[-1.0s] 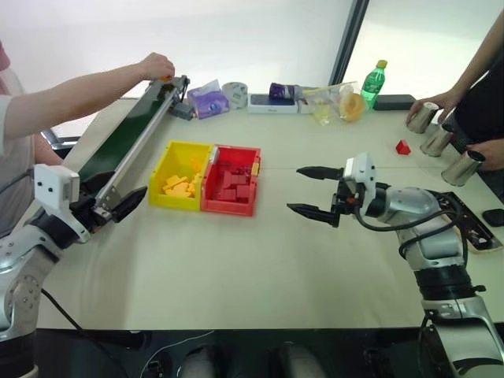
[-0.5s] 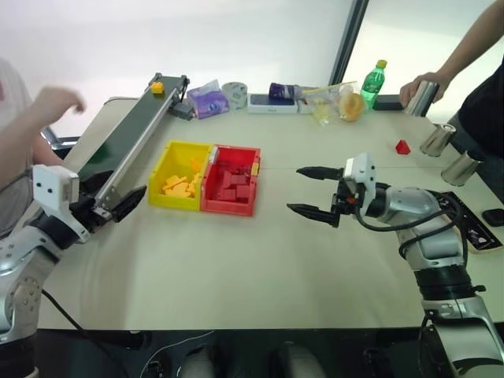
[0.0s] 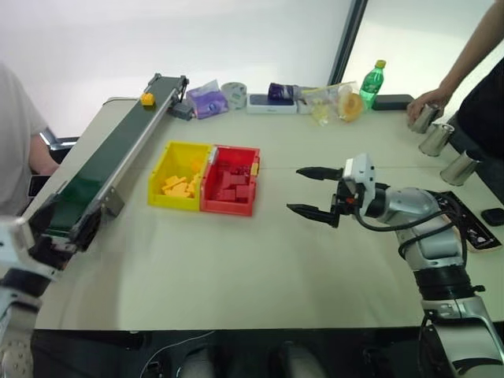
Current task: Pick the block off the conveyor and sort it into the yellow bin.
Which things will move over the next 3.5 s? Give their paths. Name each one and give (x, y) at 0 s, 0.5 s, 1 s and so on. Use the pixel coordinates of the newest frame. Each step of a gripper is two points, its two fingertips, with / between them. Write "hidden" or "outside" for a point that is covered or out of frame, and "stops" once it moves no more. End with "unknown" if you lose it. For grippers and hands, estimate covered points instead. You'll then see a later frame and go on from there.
yellow block: (147, 99) (139, 113) (126, 128) (110, 145) (91, 166) (77, 183) (98, 173) (178, 155)
left gripper: (57, 195)/(101, 209) (11, 216)/(64, 217) (8, 213)/(59, 214) (14, 191)/(59, 190) (49, 182)/(85, 184) (61, 180)/(88, 183) (90, 169)/(109, 171) (172, 147)/(190, 148)

